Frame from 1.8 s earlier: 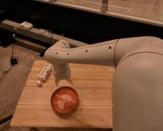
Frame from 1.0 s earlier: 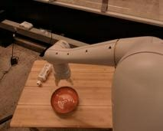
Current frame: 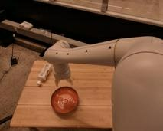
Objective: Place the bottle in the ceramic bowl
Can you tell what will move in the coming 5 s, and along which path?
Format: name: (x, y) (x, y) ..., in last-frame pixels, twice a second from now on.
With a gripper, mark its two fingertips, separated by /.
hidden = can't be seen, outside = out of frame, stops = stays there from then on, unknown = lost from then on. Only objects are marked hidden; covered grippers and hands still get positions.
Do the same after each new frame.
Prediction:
robot's right gripper: (57, 88)/(73, 86) (57, 87)/(73, 85) (44, 83)/(60, 79) (30, 76)/(46, 72) (26, 71)/(42, 67) (27, 75)/(42, 70) (29, 75)/(43, 71) (32, 74)/(46, 71) (32, 75)/(45, 73) (36, 72)/(49, 71) (38, 73)/(51, 72)

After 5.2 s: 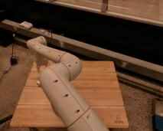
small white bottle: (44, 74) (44, 74) (44, 74) (44, 74) (44, 74) (45, 74) (45, 78) (49, 80) (57, 83) (61, 91) (64, 96)
robot's right gripper: (38, 74)/(51, 73) (37, 75)/(50, 73) (36, 75)/(49, 74) (37, 76)/(50, 74) (39, 77)/(50, 75) (44, 77)/(47, 76) (47, 80)/(48, 80) (50, 82)/(52, 81) (57, 85)/(58, 85) (62, 92)/(63, 91) (60, 98)/(71, 95)

